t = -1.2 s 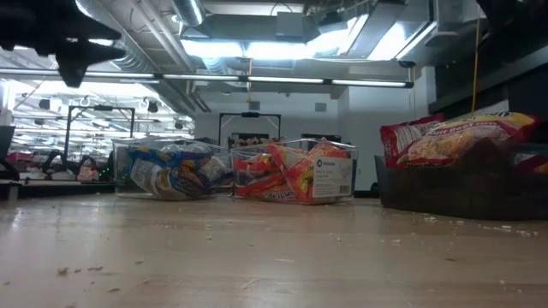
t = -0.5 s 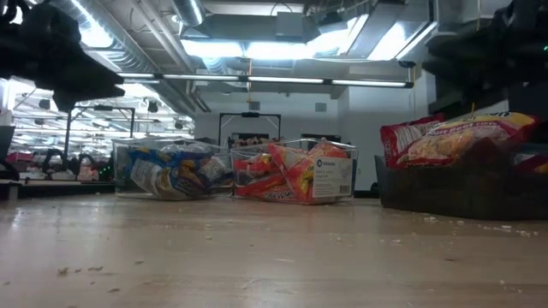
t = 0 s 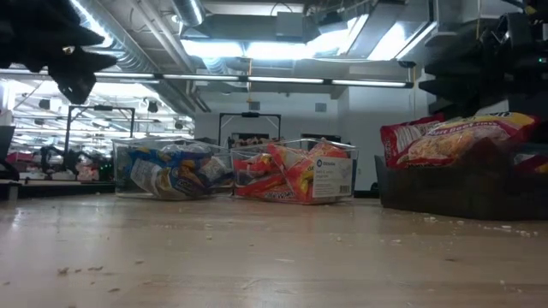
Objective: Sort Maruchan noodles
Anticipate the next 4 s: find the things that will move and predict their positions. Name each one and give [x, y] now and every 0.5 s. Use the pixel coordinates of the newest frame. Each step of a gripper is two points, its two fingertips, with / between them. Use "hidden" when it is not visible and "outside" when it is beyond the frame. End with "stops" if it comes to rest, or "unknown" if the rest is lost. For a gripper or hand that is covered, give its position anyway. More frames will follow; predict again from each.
robot's left gripper: [115, 63]/[106, 45] [94, 57]/[74, 36] stops
robot's right gripper: [423, 74]/[418, 88] [420, 84]/[418, 97] [439, 70]/[426, 87] [439, 74]/[427, 91] stops

